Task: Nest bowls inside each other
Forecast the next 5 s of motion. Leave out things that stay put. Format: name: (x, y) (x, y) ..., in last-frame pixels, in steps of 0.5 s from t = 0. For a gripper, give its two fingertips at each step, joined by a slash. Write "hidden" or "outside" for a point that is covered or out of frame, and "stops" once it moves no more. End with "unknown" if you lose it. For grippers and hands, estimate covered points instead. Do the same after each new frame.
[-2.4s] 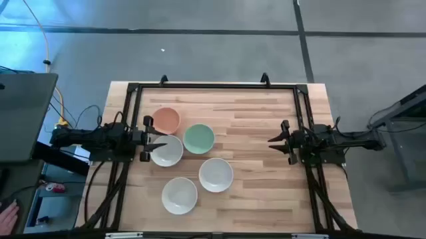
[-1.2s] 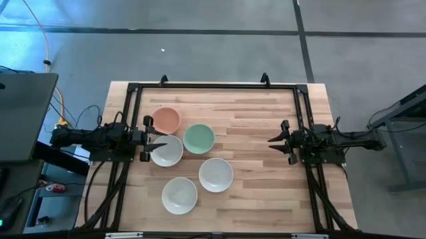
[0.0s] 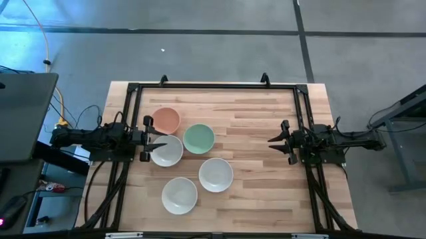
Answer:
robot's right gripper: (269, 146)/(268, 142) (269, 146)/(268, 142) (269, 146)/(268, 142) (270, 145)/(269, 141) (272, 142)/(271, 139) (271, 137)/(270, 133) (271, 134)/(270, 131) (276, 127)/(275, 124) (273, 121)/(273, 117) (251, 132)/(251, 128) (235, 148)/(233, 144)

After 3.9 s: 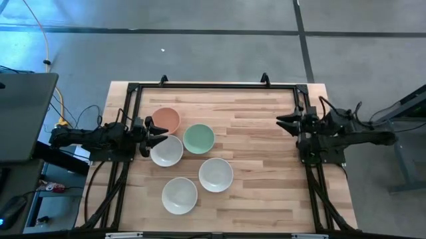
robot's right gripper: (275, 122)/(275, 118) (255, 128)/(255, 124) (237, 147)/(236, 142) (233, 139)/(232, 135) (237, 146)/(238, 143) (231, 163)/(233, 161) (228, 163)/(230, 161) (221, 165)/(224, 163) (226, 163)/(229, 160) (225, 161)/(227, 158) (221, 160)/(223, 157)

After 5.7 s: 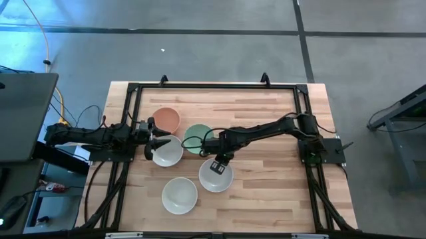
white bowl: (216, 175) (215, 174) (214, 173) (210, 163) (205, 137) (203, 136) (201, 136) (201, 136) (209, 141) (216, 140) (219, 141)
green bowl: (198, 139) (198, 139) (198, 139) (198, 139) (198, 139) (198, 139) (198, 139) (200, 140) (209, 143) (216, 142) (219, 142)
robot's right gripper: (222, 161)/(223, 158) (222, 160)/(223, 160) (222, 158)/(222, 158) (220, 150)/(220, 150) (217, 127)/(217, 127) (214, 121)/(214, 121) (211, 124)/(211, 124) (212, 129)/(212, 129) (223, 134)/(223, 134) (227, 132)/(227, 132) (230, 129)/(230, 129)

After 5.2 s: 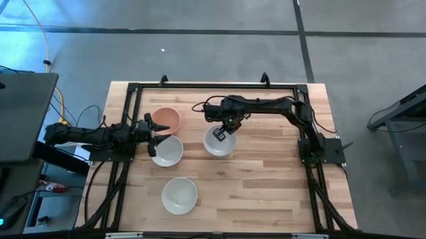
robot's left gripper: (170, 128)/(171, 135) (170, 128)/(171, 135) (170, 125)/(171, 132) (163, 115)/(166, 121) (152, 105)/(156, 109) (153, 104)/(158, 108) (149, 107)/(155, 111) (150, 114)/(155, 116) (150, 115)/(155, 117) (153, 115)/(156, 116) (157, 113)/(157, 113)
robot's right gripper: (232, 131)/(232, 131) (229, 135)/(232, 132) (216, 134)/(219, 130) (194, 133)/(194, 128) (220, 124)/(215, 118) (252, 125)/(248, 119) (266, 117)/(262, 110) (273, 109)/(270, 102) stops

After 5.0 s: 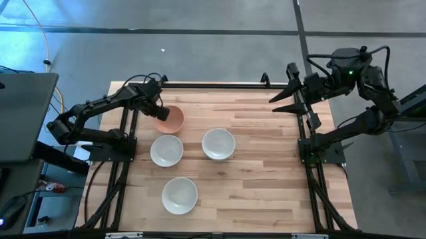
pink bowl: (169, 119) (177, 110) (193, 110) (210, 122) (215, 132) (218, 138) (220, 142) stops
robot's left gripper: (157, 113)/(157, 113) (165, 102)/(165, 102) (184, 100)/(184, 100) (203, 112)/(203, 112) (208, 119)/(208, 119) (213, 124)/(213, 124) (214, 130)/(214, 130) (213, 128)/(213, 128) (213, 131)/(213, 131) (214, 130)/(215, 134) (202, 118)/(204, 125)

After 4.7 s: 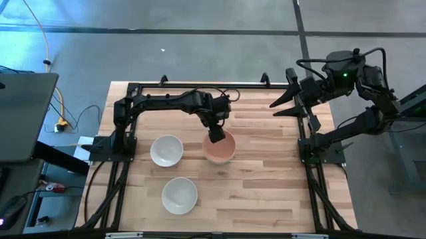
robot's left gripper: (216, 126)/(218, 132) (191, 118)/(192, 126) (179, 127)/(178, 135) (167, 128)/(167, 136) (167, 118)/(168, 126) (157, 127)/(158, 134) (161, 129)/(162, 136) (168, 133)/(168, 140) (171, 136)/(171, 138) (170, 136)/(170, 136) (174, 127)/(174, 127)
robot's right gripper: (273, 114)/(270, 108) (274, 116)/(271, 109) (274, 117)/(271, 110) (262, 115)/(260, 109) (227, 143)/(226, 138) (205, 137)/(204, 132) (205, 137)/(203, 131) (210, 136)/(207, 131) (234, 122)/(231, 116) (252, 110)/(249, 103) (253, 114)/(250, 107)

